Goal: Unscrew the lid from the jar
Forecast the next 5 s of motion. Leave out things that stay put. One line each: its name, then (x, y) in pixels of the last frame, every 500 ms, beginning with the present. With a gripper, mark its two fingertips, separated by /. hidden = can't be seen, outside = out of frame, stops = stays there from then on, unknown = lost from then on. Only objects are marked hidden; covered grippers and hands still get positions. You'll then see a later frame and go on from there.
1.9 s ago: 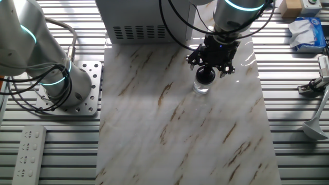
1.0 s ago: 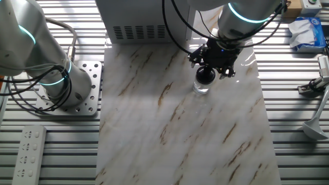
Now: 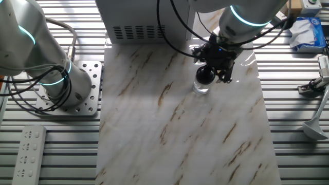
gripper: (197, 62)/(217, 82) (201, 62)/(213, 83) (202, 63)/(211, 82) stops

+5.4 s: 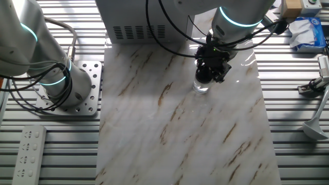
gripper: (200, 68)/(212, 80) (200, 68)/(212, 80) (199, 69)/(213, 79) (198, 70)/(214, 78) (198, 71)/(214, 76) (198, 72)/(215, 75) (197, 73)/(215, 74) (198, 73)/(215, 73) stops

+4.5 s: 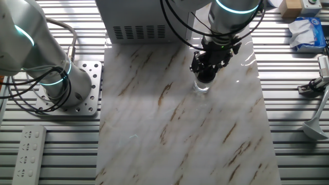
gripper: (198, 75)/(214, 71) (198, 75)/(214, 71) (198, 75)/(214, 71) (199, 75)/(215, 70) (199, 74)/(215, 70) (199, 74)/(215, 70) (197, 74)/(217, 69) (196, 73)/(217, 70) (196, 72)/(218, 71) (196, 70)/(218, 73) (196, 69)/(217, 74)

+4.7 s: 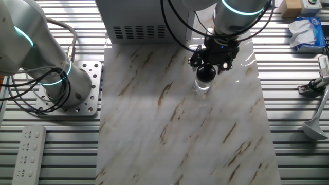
gripper: (196, 70)/(218, 73) (196, 68)/(217, 75) (197, 66)/(216, 77) (199, 64)/(215, 79) (201, 63)/(213, 80) (201, 63)/(212, 81) (201, 63)/(212, 81) (201, 63)/(212, 81) stops

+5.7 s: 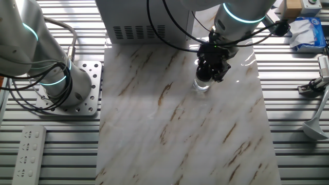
gripper: (201, 66)/(211, 79) (200, 66)/(212, 79) (199, 68)/(213, 77) (198, 69)/(214, 76) (198, 70)/(215, 74) (197, 72)/(215, 73) (198, 74)/(215, 71) stops

